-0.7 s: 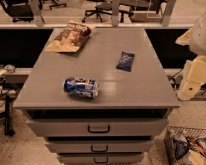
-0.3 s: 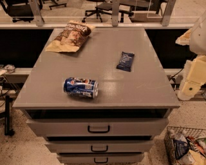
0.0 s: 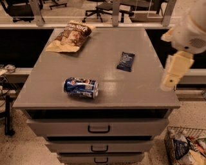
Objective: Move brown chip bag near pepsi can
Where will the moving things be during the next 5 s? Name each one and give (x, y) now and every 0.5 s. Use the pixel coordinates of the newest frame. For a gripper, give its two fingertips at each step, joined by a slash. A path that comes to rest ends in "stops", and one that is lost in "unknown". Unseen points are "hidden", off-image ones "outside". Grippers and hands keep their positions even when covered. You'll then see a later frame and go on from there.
brown chip bag: (70, 37) (70, 37) (70, 37) (70, 37) (70, 37) (70, 37) (69, 37) (68, 36) (68, 35) (68, 33) (66, 33)
robot gripper: (166, 89)/(163, 85) (137, 74)/(135, 71) (123, 68)/(122, 65) (110, 62)/(109, 59) (85, 50)/(84, 48) (72, 47)/(72, 45) (65, 45)/(65, 42) (62, 44)/(62, 41) (63, 39)/(63, 38) (64, 36)/(64, 34) (62, 34)/(63, 33)

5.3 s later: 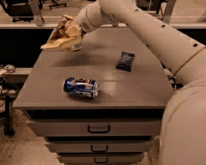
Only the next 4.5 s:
brown chip bag: (66, 35) (67, 40) (69, 46) (73, 54) (74, 57) (75, 58) stops
robot gripper: (62, 36)/(63, 35) (64, 42)/(64, 41) (66, 48)/(66, 47) (69, 55)/(70, 54) (71, 60)/(71, 57) (73, 63)/(73, 59) (77, 67)/(76, 62) (86, 63)/(85, 59) (95, 59)/(93, 56) (115, 54)/(113, 51)

